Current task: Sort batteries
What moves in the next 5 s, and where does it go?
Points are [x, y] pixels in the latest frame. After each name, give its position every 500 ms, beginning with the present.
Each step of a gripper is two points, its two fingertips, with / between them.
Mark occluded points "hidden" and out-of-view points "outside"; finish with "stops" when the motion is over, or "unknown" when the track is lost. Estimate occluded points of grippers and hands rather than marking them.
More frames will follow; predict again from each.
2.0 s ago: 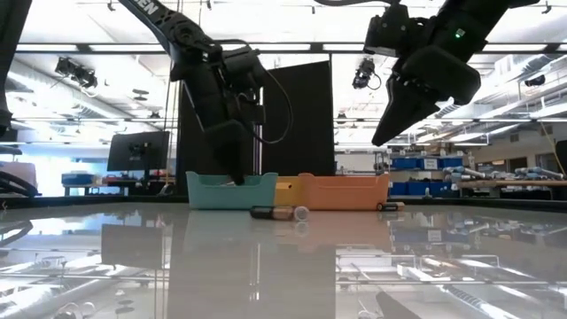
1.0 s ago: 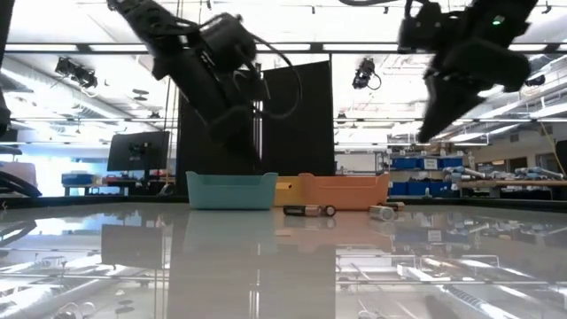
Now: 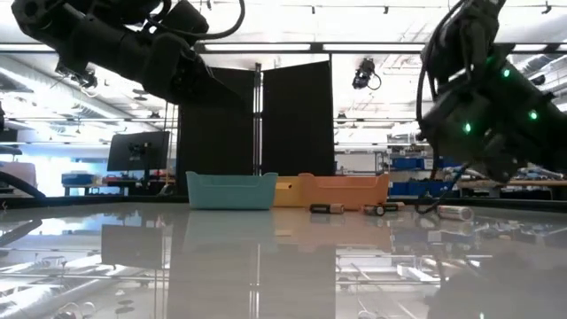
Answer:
silver battery: [455, 213] [490, 213] [526, 213] [557, 214] hidden hidden hidden hidden hidden hidden hidden
black and copper battery: [327, 208] [333, 208] [339, 208] stops
black and red battery: [373, 210] [391, 210] [410, 209] [422, 209] stops

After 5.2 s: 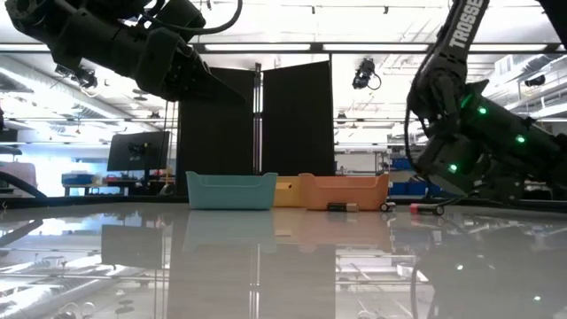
black and red battery: [427, 209] [411, 210] [394, 210] [378, 211] [365, 212] [351, 212] [343, 213] [358, 212] [373, 211] [390, 211] [411, 210]

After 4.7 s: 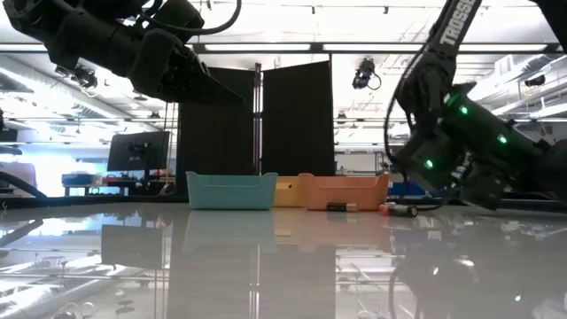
silver battery: hidden hidden hidden hidden hidden hidden hidden hidden [284, 69] [273, 46] [273, 45]
black and red battery: [399, 210] [417, 210] [431, 209] [405, 210] [381, 211] [369, 211] [361, 212] stops
robot's left gripper: [242, 103]/[241, 102] [241, 105]/[240, 105] [241, 105]/[240, 105] [240, 108]/[238, 108] [239, 109]/[238, 108] [239, 109]/[238, 108] [239, 108]/[238, 107] [227, 86]/[226, 80] [235, 88]/[230, 79] [273, 67]/[262, 46] [283, 52]/[277, 38]
robot's right gripper: outside outside outside outside outside outside outside [423, 180]/[420, 179] [277, 55]/[277, 58] [273, 34]/[273, 38] [272, 32]/[273, 35]

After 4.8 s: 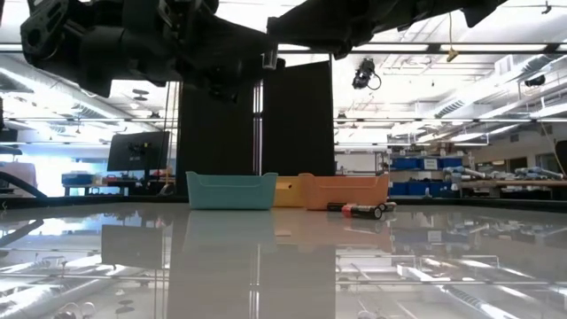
silver battery: [271, 43] [275, 47] [229, 104] [222, 153] [232, 186] hidden hidden hidden hidden hidden hidden
robot's left gripper: [282, 62]/[273, 42] [289, 51]/[287, 46] [242, 95]/[240, 93] [226, 161]/[226, 162] [230, 196]/[229, 197] [229, 202]/[229, 205] [250, 194]/[250, 196] [246, 197]/[246, 197] [245, 186]/[245, 188] [244, 144]/[243, 145] [222, 79]/[221, 79]
robot's right gripper: [272, 32]/[273, 36] [274, 33]/[274, 38] [286, 49]/[291, 56] [294, 54]/[298, 60] [300, 67]/[304, 72] [301, 70]/[305, 74] [298, 78]/[303, 81] [301, 80]/[301, 80] [302, 81]/[302, 81] [303, 90]/[304, 90] [314, 113]/[315, 113]

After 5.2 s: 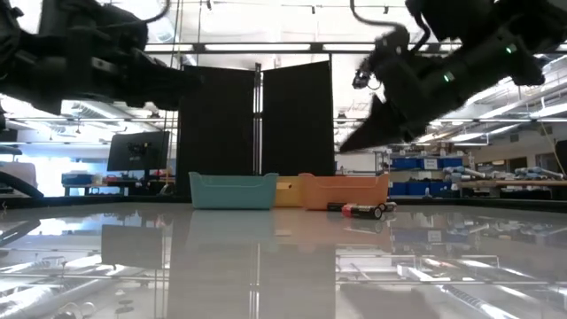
robot's left gripper: [202, 80]/[201, 79] [195, 84]/[194, 84] [195, 86]/[194, 86] stops
robot's right gripper: [339, 149]/[339, 149] [379, 193]/[386, 191] [375, 202]/[392, 197] [375, 217]/[391, 211] [382, 220]/[393, 214] [376, 177]/[384, 179] [405, 148]/[409, 148] outside outside outside outside

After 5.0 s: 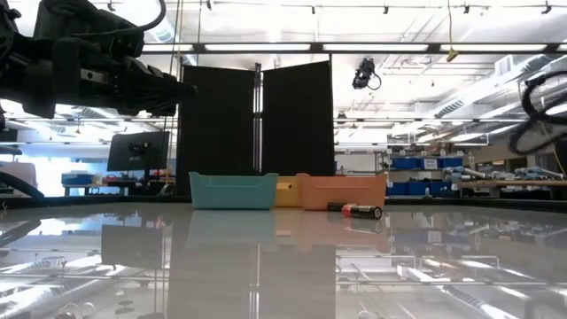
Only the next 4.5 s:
black and copper battery: hidden hidden hidden hidden hidden [514, 182] [371, 144] hidden hidden hidden
robot's right gripper: outside outside outside outside outside [503, 179]/[505, 180] [349, 142]/[351, 142] [338, 188]/[339, 187] [333, 196]/[334, 195] [328, 189]/[331, 186]

